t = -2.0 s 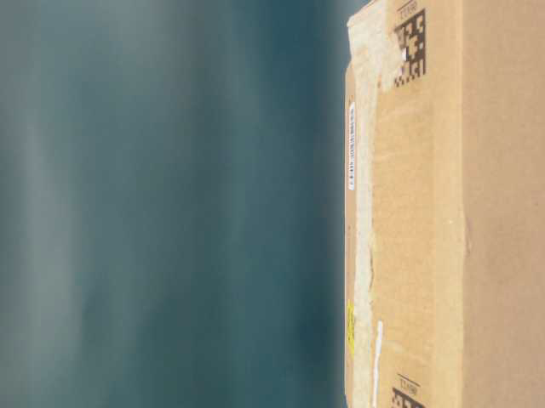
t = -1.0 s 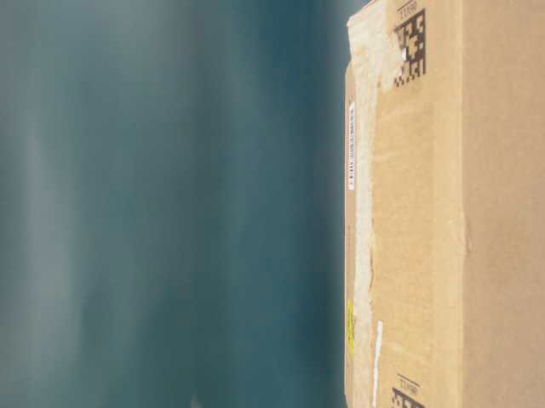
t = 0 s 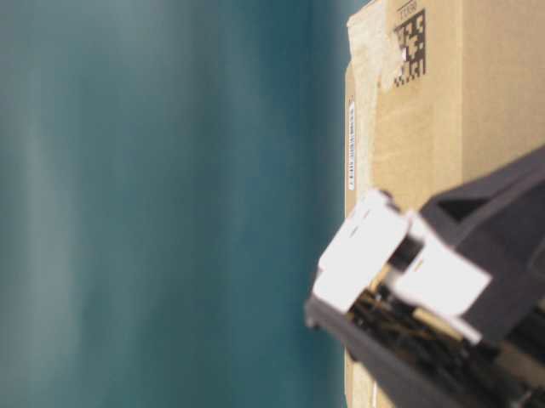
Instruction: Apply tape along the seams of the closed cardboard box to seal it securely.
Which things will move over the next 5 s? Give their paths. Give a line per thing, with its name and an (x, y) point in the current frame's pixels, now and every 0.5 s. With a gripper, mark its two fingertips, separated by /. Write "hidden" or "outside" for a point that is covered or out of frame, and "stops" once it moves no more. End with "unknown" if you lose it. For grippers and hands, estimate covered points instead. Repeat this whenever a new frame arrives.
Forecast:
strip of tan tape: hidden hidden hidden hidden (281, 90) (277, 123) (318, 173) (353, 205) (353, 217) stops
left gripper: (543, 132)/(543, 314) (543, 130)/(543, 243) (543, 128)/(543, 172) (526, 51)/(536, 58) (329, 74)/(345, 78) (210, 151)/(223, 157) (262, 212)/(273, 218) (325, 265)/(333, 271) (339, 276)/(347, 284) stops
right gripper: outside outside outside outside outside outside outside outside outside (178, 112)/(166, 111) (248, 170)/(233, 168)

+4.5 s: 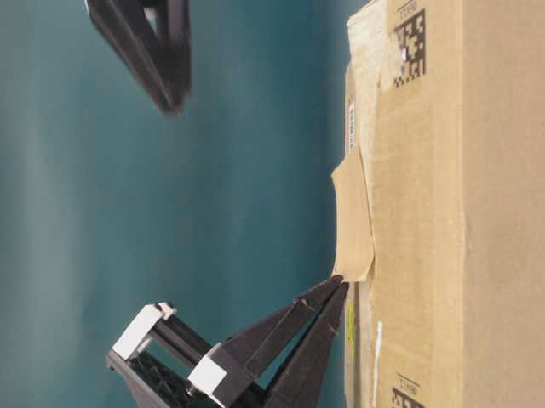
strip of tan tape: (353, 218) (353, 218) (353, 218) (362, 227) (368, 230) (370, 231) (376, 234) (379, 237) (370, 240) (364, 240) (361, 240)
left gripper: (340, 276)/(347, 284) (341, 277)/(349, 285) (342, 278)/(350, 286) (352, 286)/(360, 293) (355, 288)/(362, 295) (354, 287)/(366, 298) (333, 270)/(376, 309) (316, 268)/(370, 321) (243, 267)/(301, 307) (223, 266)/(248, 280) (254, 239)/(268, 245)
right gripper: (178, 112)/(166, 111) (251, 172)/(235, 170) (323, 232)/(305, 229) (363, 232)/(343, 228) (374, 235)/(354, 231) (375, 234)/(355, 230) (380, 232)/(359, 228) (382, 231)/(361, 226) (358, 209)/(341, 206) (261, 207)/(254, 206) (277, 235)/(272, 233)

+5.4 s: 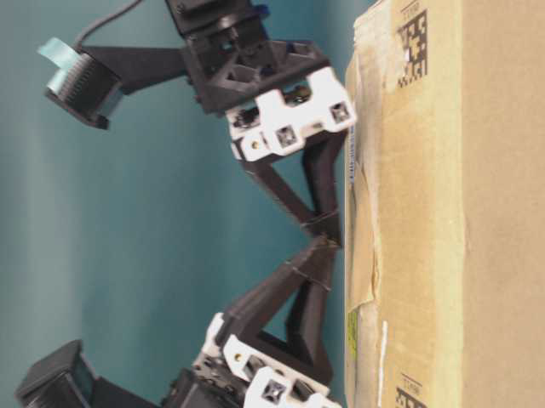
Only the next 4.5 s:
strip of tan tape: (361, 240) (377, 238) (379, 238) (369, 237) (370, 237) (386, 237) (387, 237) (371, 236) stops
left gripper: (323, 237)/(336, 244) (367, 236)/(377, 242) (373, 276)/(381, 282) (320, 292)/(332, 298) (343, 254)/(356, 261) (389, 262)/(404, 270) (372, 298)/(387, 304) (273, 314)/(287, 319) outside outside
right gripper: (340, 247)/(334, 243) (372, 247)/(364, 243) (376, 203)/(369, 199) (329, 194)/(323, 191) (329, 260)/(323, 258) (388, 249)/(381, 247) (375, 190)/(368, 188) (271, 144)/(264, 143) outside outside

